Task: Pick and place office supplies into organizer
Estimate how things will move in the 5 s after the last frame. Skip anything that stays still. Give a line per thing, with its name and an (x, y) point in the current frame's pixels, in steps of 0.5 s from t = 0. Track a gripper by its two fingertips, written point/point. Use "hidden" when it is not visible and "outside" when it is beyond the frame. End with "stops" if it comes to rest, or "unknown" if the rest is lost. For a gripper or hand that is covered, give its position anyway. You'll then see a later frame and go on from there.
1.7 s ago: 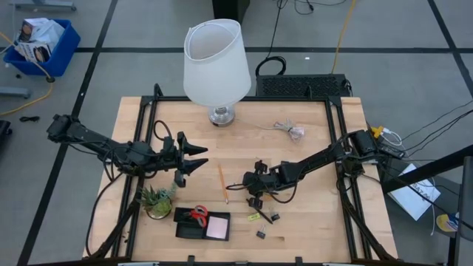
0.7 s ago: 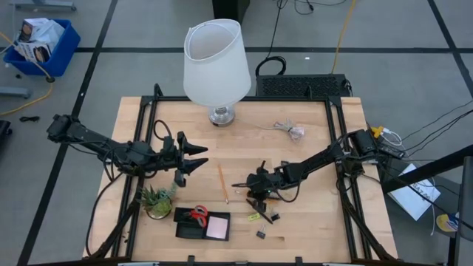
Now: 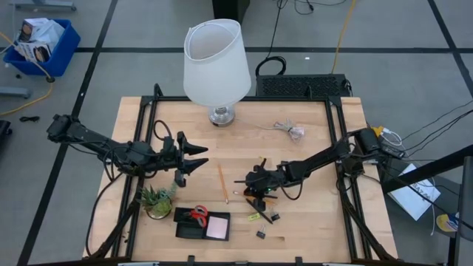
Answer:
black pen: hidden (242, 194) (238, 194) (236, 180) (234, 175) (232, 172) (231, 171) (230, 171) (220, 186) (202, 206) (188, 214)
robot's left gripper: (208, 149)/(209, 159) (208, 149)/(209, 159) (209, 151)/(209, 160) (214, 166)/(213, 177) (224, 159)/(224, 170) (233, 163)/(233, 174) (237, 165)/(237, 175) (237, 169)/(237, 171) (228, 184)/(228, 186) (207, 209)/(207, 211) (188, 213)/(188, 215)
robot's right gripper: (243, 194)/(243, 193) (232, 194)/(232, 193) (226, 195)/(225, 193) (228, 180)/(227, 178) (228, 168)/(228, 166) (227, 165)/(227, 164) (227, 166)/(227, 165) (227, 166)/(227, 164) (232, 181)/(231, 172) (256, 177)/(254, 168) (256, 177)/(255, 168)

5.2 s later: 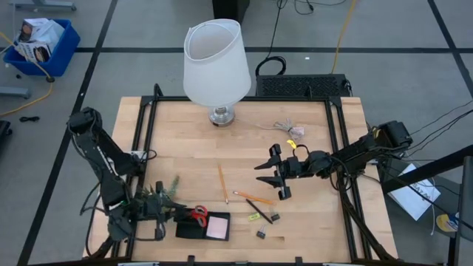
black pen: (259, 211) (259, 211) (259, 211) (259, 211) (259, 211) (259, 211) hidden hidden hidden (252, 200) (241, 195)
robot's left gripper: (187, 207)/(187, 210) (188, 206)/(188, 207) (193, 194)/(194, 198) (214, 166)/(217, 178) (198, 141)/(201, 153) (200, 148)/(203, 161) (200, 149)/(202, 162) (201, 151)/(202, 165) (201, 151)/(202, 165) (202, 152)/(203, 166) (206, 164)/(206, 178)
robot's right gripper: (256, 177)/(255, 169) (255, 178)/(254, 170) (252, 181)/(250, 174) (252, 188)/(252, 181) (250, 206)/(251, 199) (249, 207)/(251, 202) (251, 208)/(253, 203) (251, 207)/(252, 202) (252, 202)/(253, 202) (246, 198)/(246, 197) (229, 191)/(229, 190)

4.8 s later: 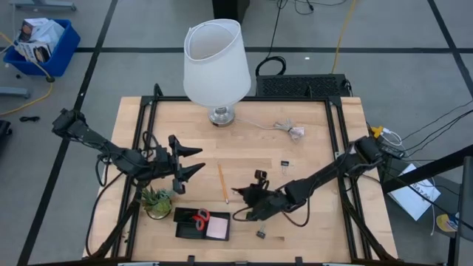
black pen: (246, 195) (232, 195) (225, 194) (223, 190) (223, 190) (222, 190) (217, 195) (212, 200) (197, 207) (186, 210) (184, 211)
robot's left gripper: (203, 150)/(205, 163) (207, 183)/(205, 198) (211, 181)/(209, 196) (214, 180)/(213, 195) (214, 184)/(214, 190) (214, 185)/(214, 188) (213, 188)/(213, 190) (212, 193)/(211, 195) (196, 213)/(195, 214) (184, 208)/(183, 210) (183, 204)/(183, 206)
robot's right gripper: (238, 191)/(238, 190) (220, 188)/(220, 187) (216, 191)/(216, 189) (214, 186)/(215, 184) (214, 188)/(214, 186) (214, 186)/(214, 185) (215, 195)/(215, 186) (224, 196)/(227, 186) (235, 201)/(239, 192) (237, 197)/(240, 188) (236, 195)/(240, 187)

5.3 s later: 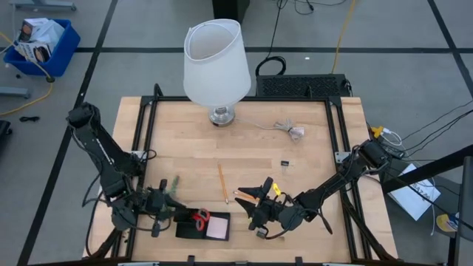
robot's left gripper: (186, 208)/(186, 213) (193, 201)/(192, 215) (208, 178)/(209, 192) (218, 159)/(217, 172) stops
robot's right gripper: (236, 197)/(239, 188) (236, 195)/(239, 186) (244, 193)/(246, 184) (261, 196)/(261, 187) (262, 204)/(263, 195) (263, 204)/(264, 197) (262, 196)/(262, 196) (257, 193)/(257, 193) (258, 202)/(258, 200) (261, 204)/(264, 194) (260, 205)/(263, 196)

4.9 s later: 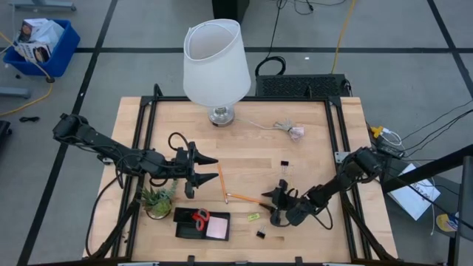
orange pencil: (249, 199) (249, 199) (248, 197) (253, 197) (248, 181) (241, 181) (233, 190) (225, 199) stops
robot's right gripper: (260, 205)/(262, 197) (264, 203)/(266, 197) (265, 199)/(265, 198) (260, 198)/(260, 197) (257, 181)/(257, 181) (259, 178)/(259, 177) (253, 200)/(253, 194) (242, 213)/(241, 199) (238, 206)/(238, 195) (239, 204)/(238, 199) (240, 204)/(239, 203)

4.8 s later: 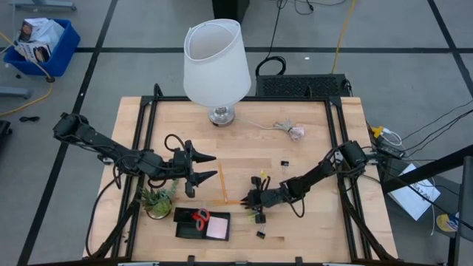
orange pencil: (225, 202) (221, 202) (226, 192) (236, 175) (236, 170) (233, 168) (233, 168) (231, 171) (223, 183) (215, 194) (199, 204)
robot's left gripper: (217, 158)/(218, 171) (217, 158)/(218, 171) (216, 159)/(217, 172) (217, 160)/(217, 173) (218, 160)/(219, 173) (221, 159)/(222, 171) (221, 162)/(222, 169) (221, 164)/(221, 165) (217, 177)/(217, 178) (198, 186)/(198, 187) (182, 193)/(182, 194)
robot's right gripper: (240, 203)/(240, 202) (239, 204)/(239, 203) (238, 195)/(238, 194) (255, 177)/(255, 176) (254, 175)/(254, 174) (250, 174)/(250, 173) (250, 173)/(250, 173) (250, 174)/(250, 172) (251, 181)/(251, 175) (253, 188)/(253, 183) (253, 188)/(253, 183)

